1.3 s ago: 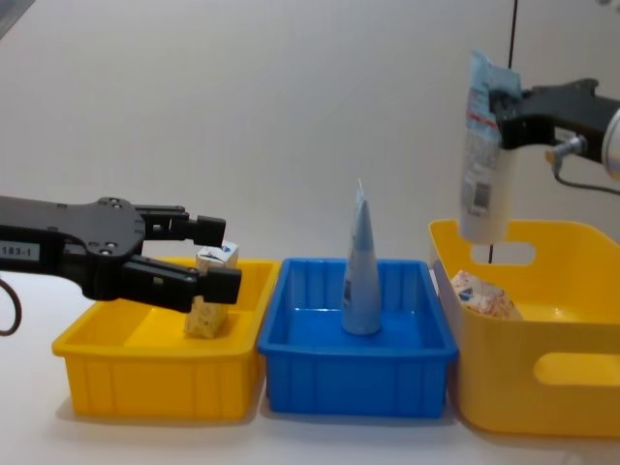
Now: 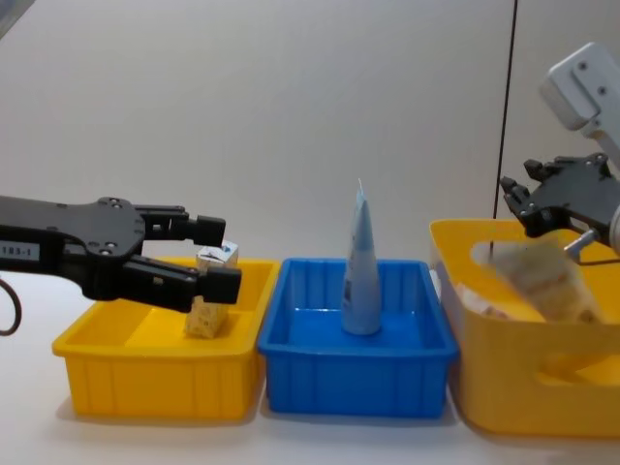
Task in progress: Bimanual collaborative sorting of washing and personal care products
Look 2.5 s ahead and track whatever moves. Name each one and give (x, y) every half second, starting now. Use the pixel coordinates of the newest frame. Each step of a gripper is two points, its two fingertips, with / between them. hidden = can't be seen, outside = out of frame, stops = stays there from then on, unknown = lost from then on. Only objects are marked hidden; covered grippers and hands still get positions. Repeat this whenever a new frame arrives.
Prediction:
white and light blue tube with red stripe: (548, 285) (577, 341) (583, 353) stops
white and orange patterned package: (490, 323) (518, 352) (523, 358) stops
right gripper: (506, 184)/(530, 167) (485, 157)/(541, 122) (496, 135)/(570, 105) (518, 128)/(602, 107) (541, 181)/(618, 160) (544, 203)/(618, 179)

